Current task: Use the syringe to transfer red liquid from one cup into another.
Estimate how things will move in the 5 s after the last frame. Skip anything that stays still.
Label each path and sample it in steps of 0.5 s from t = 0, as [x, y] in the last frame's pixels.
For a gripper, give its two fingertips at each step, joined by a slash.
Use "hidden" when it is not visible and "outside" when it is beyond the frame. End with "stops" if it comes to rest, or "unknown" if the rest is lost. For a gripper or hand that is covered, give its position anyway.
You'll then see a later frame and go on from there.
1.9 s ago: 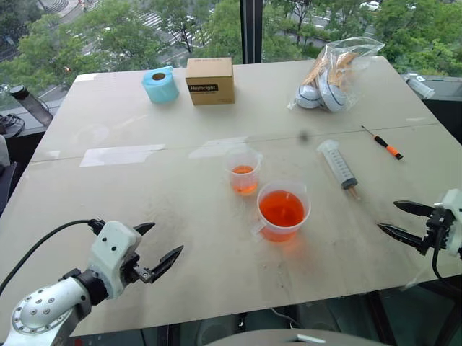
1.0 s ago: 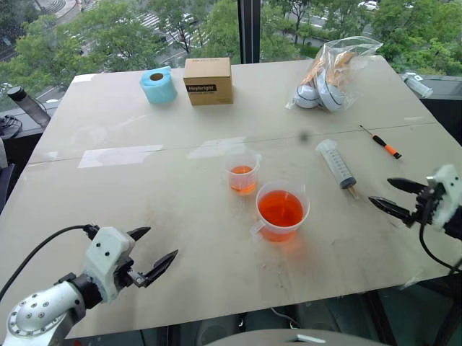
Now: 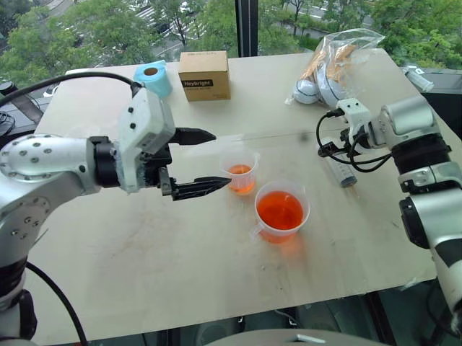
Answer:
large clear plastic syringe: [339, 167] [334, 164] [335, 146] [340, 102] [333, 111] [301, 155] [287, 177] [285, 178] [284, 178] [283, 179] [287, 178]
left gripper: [217, 138]/[232, 180] [217, 142]/[233, 184] [214, 132]/[232, 173] [207, 106]/[228, 146] [224, 87]/[241, 128] [248, 95]/[249, 143] [280, 103]/[279, 151] [291, 124]/[289, 158] [292, 142]/[290, 167] [293, 145]/[291, 168] [299, 143]/[297, 166]
right gripper: [339, 144]/[318, 153] [336, 147]/[314, 155] [333, 129]/[317, 135] [337, 81]/[324, 86] [346, 86]/[320, 97] [313, 135]/[288, 149] [293, 157]/[272, 175] [290, 158]/[270, 176] [288, 159]/[268, 177] [287, 160]/[268, 178] [291, 160]/[272, 177]

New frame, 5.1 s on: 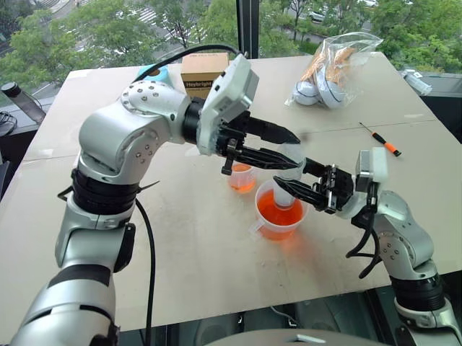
large clear plastic syringe: [288, 177] [289, 173] [280, 180] [297, 158] [269, 76] [241, 97] [232, 102] [230, 107] [229, 117] [229, 114] [228, 111]
left gripper: [300, 142]/[299, 166] [303, 134]/[301, 159] [294, 81]/[297, 132] [249, 50]/[262, 96] [192, 27]/[215, 71] [200, 26]/[223, 69] [233, 46]/[244, 70] [237, 59]/[245, 78] [237, 76]/[243, 95] [234, 79]/[250, 116] [224, 44]/[243, 74]
right gripper: [292, 160]/[273, 177] [292, 160]/[273, 178] [284, 164]/[266, 183] [305, 148]/[282, 161] [276, 65]/[251, 73] [244, 83]/[225, 96] [233, 87]/[216, 102] [231, 92]/[214, 108] [230, 101]/[214, 116] [230, 97]/[213, 112] [229, 93]/[212, 109]

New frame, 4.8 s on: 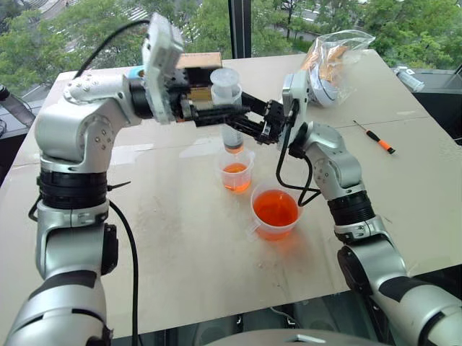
large clear plastic syringe: [229, 112] [227, 109] [228, 120] [227, 121] [226, 114] [225, 108] [226, 100] [173, 101] [134, 173] [156, 201] [165, 200]
left gripper: [232, 73]/[250, 109] [211, 0]/[232, 22] [220, 35]/[239, 69] [219, 37]/[240, 71] [203, 46]/[222, 75] [214, 88]/[227, 117] [230, 108]/[238, 130] [183, 114]/[190, 128] [140, 181]/[148, 189] [130, 181]/[155, 190] [158, 234]/[187, 249]
right gripper: [230, 94]/[213, 110] [227, 92]/[210, 107] [228, 101]/[212, 116] [228, 100]/[211, 115] [227, 92]/[208, 106] [228, 85]/[208, 98] [229, 78]/[207, 99] [282, 94]/[264, 118] [346, 149]/[331, 171] [359, 174]/[342, 197] [366, 191]/[350, 215]

